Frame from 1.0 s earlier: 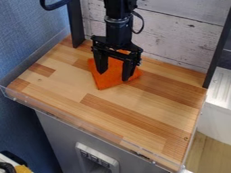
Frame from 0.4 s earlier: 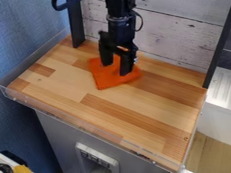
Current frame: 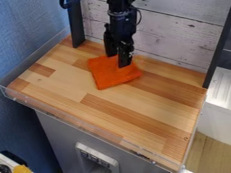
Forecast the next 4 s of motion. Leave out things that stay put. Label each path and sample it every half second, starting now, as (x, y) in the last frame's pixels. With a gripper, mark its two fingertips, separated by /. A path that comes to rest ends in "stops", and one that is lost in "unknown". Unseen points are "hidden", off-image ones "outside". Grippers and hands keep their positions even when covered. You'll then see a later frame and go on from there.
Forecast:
orange folded cloth: (113, 70) (113, 70) (113, 70) (113, 70) (112, 72) (104, 75) stops
black robot gripper: (112, 57)/(123, 67) (117, 55)/(122, 60) (117, 57)/(119, 61) (118, 62)/(118, 66) (116, 68)/(115, 72) (104, 66)/(108, 70) (101, 60)/(114, 65) (108, 50)/(128, 57) (118, 40)/(141, 45)

